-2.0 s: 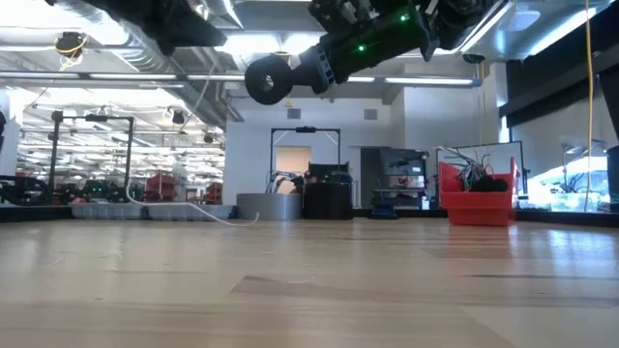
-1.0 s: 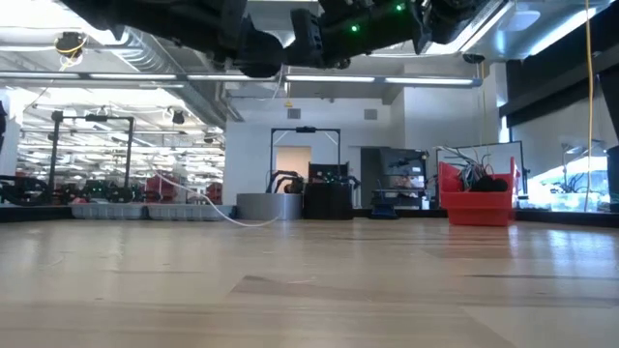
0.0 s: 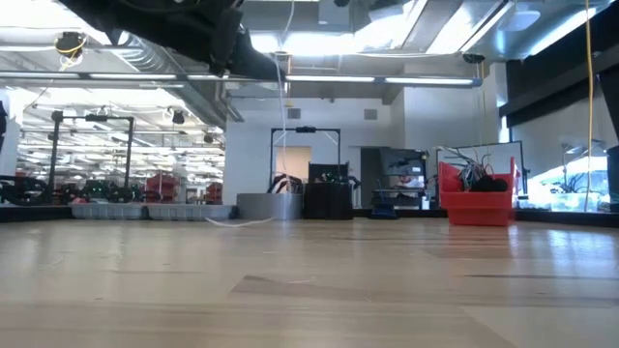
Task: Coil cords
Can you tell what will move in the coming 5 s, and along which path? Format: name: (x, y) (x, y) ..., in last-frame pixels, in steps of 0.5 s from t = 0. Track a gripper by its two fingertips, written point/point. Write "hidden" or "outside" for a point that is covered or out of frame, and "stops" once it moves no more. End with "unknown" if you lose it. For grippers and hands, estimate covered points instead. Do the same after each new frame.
black spool: hidden hidden hidden hidden (255, 7) (259, 45) (261, 95) hidden hidden hidden hidden
white cord: (282, 130) (290, 135) (291, 135) (267, 133) (242, 131) (238, 133) (256, 135) (274, 124) (273, 106) (272, 89) (248, 77)
robot's left gripper: (283, 74)/(283, 74) (264, 71)/(266, 71) (285, 60)/(288, 58) (288, 69)/(289, 69) (244, 92)/(244, 92) (199, 62)/(199, 62) (233, 35)/(233, 34) (271, 52)/(271, 52) (279, 61)/(279, 61) (279, 62)/(279, 62) (267, 80)/(267, 80)
robot's right gripper: outside outside outside outside outside (297, 64)/(297, 64) (281, 99)/(281, 99) (272, 81)/(272, 81) (266, 31)/(266, 32) outside outside

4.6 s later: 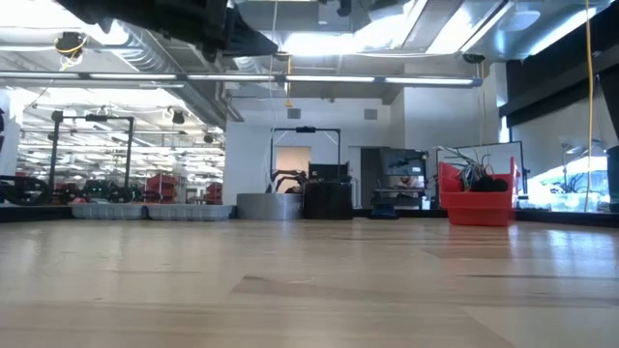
black spool: hidden hidden (261, 45) (259, 60) (255, 78) (256, 43) hidden hidden hidden (261, 47) (255, 65)
white cord: (272, 85) (241, 75) (211, 66) (233, 74) (268, 87) (263, 58) (271, 50) (276, 41) (262, 35) (245, 45) (264, 71)
robot's left gripper: (279, 63)/(279, 63) (256, 79)/(256, 79) (201, 46)/(201, 46) (216, 29)/(216, 29) (262, 43)/(262, 43) (279, 69)/(279, 69) (281, 69)/(281, 69) (279, 75)/(279, 75) (238, 66)/(238, 66) (216, 31)/(216, 31) (240, 28)/(240, 28)
robot's right gripper: outside outside (283, 36)/(283, 36) (282, 83)/(283, 83) (277, 84)/(277, 84) (276, 48)/(276, 48) (273, 7)/(273, 7) outside outside (281, 65)/(281, 65) (272, 91)/(272, 91)

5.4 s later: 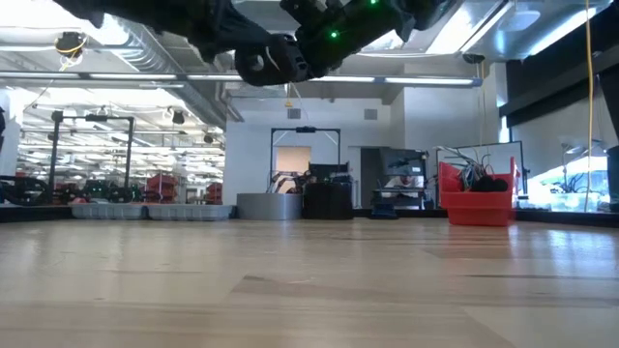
black spool: (259, 61) (259, 32) (258, 14) (274, 2) hidden hidden (291, 15) (264, 64) (265, 73) (267, 79) (282, 148)
white cord: (279, 70) (280, 66) (280, 49) (276, 34) (272, 39) (272, 44) (266, 29) (263, 66) (271, 80) (274, 96) (301, 164)
robot's left gripper: (273, 43)/(273, 43) (278, 56)/(278, 56) (277, 58)/(277, 58) (274, 66)/(274, 66) (272, 71)/(272, 71) (269, 77)/(269, 77) (240, 51)/(240, 51) (241, 32)/(241, 32) (267, 26)/(267, 26) (268, 22)/(268, 22) (232, 25)/(232, 25)
robot's right gripper: (269, 81)/(270, 81) (262, 50)/(262, 50) (262, 22)/(263, 23) (266, 3)/(266, 4) outside outside (292, 42)/(292, 42) (273, 92)/(274, 92) (273, 101)/(273, 101) (271, 99)/(271, 99) (298, 164)/(298, 164)

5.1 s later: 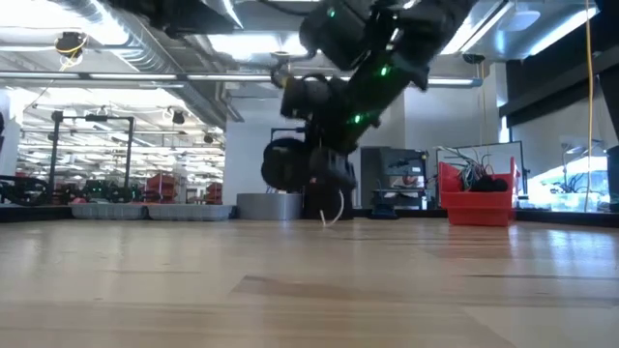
black spool: (286, 164) (276, 198) (271, 201) (270, 201) (269, 201) (267, 199) (272, 188) (260, 105) (244, 27) (237, 40) (239, 44)
white cord: (308, 180) (286, 198) (277, 198) (276, 198) (276, 198) (275, 198) (291, 193) (280, 111) (269, 35) (280, 52) (280, 54)
robot's left gripper: (233, 30)/(233, 30) (239, 47)/(239, 47) (234, 63)/(234, 63) (230, 140)/(227, 145) (249, 178)/(245, 186) (258, 179)/(256, 185) (258, 182)/(258, 182) (248, 66)/(248, 66) (224, 34)/(224, 34) (222, 41)/(222, 41) (224, 43)/(224, 43)
robot's right gripper: (298, 174)/(298, 174) (290, 200)/(290, 198) (283, 206)/(283, 202) (281, 206)/(281, 202) (281, 207)/(281, 203) (280, 207)/(280, 203) (278, 207)/(279, 203) (324, 113)/(325, 100) (304, 39)/(310, 35) (277, 22)/(285, 25) (272, 33)/(278, 37)

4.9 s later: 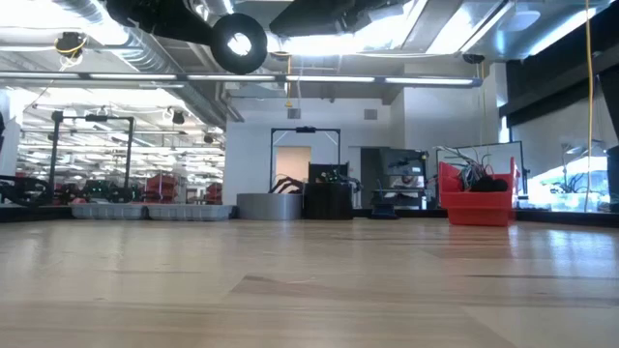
black spool: (239, 43) (239, 44) (243, 38) (270, 29) (247, 15) (234, 50) (230, 52) (217, 64) (210, 72) (224, 66) (227, 61)
white cord: (280, 54) (277, 54) (261, 35) (275, 30) (268, 35) (262, 41) (269, 52) (259, 50) (268, 76) (332, 187) (327, 174)
robot's left gripper: (224, 43)/(224, 43) (224, 43)/(224, 43) (226, 42)/(226, 42) (255, 36)/(255, 36) (224, 11)/(224, 11) (217, 52)/(217, 52) (214, 44)/(215, 44) (197, 66)/(197, 66) (191, 65)/(191, 65) (208, 58)/(208, 58) (211, 54)/(211, 54)
robot's right gripper: (274, 30)/(280, 34) (274, 42)/(276, 44) outside/(264, 0) outside (316, 73)/(317, 73) outside (339, 80)/(340, 80) (322, 21)/(322, 21) (298, 36)/(298, 36) (324, 87)/(329, 82) (273, 84)/(281, 81)

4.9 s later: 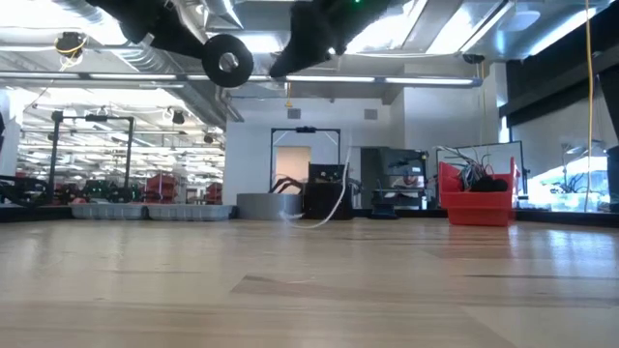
black spool: (227, 61) (226, 59) (226, 60) (237, 49) (238, 24) (228, 51) (224, 66) stops
white cord: (324, 179) (339, 155) (329, 155) (307, 129) (332, 153) (350, 150) (368, 142) (387, 137) (376, 151) (344, 177) (319, 198)
robot's left gripper: (210, 54)/(210, 54) (211, 54)/(211, 54) (211, 55)/(211, 55) (216, 53)/(216, 53) (224, 15)/(225, 15) (206, 53)/(206, 53) (216, 52)/(216, 52) (213, 53)/(213, 53) (205, 64)/(205, 64) stops
robot's right gripper: (274, 74)/(282, 73) (268, 104)/(274, 98) (275, 80)/(275, 80) outside (299, 99)/(299, 98) (329, 45)/(330, 44) (244, 24)/(243, 24) (348, 76)/(349, 75) (332, 82)/(336, 76) (298, 84)/(296, 87) (260, 102)/(267, 97)

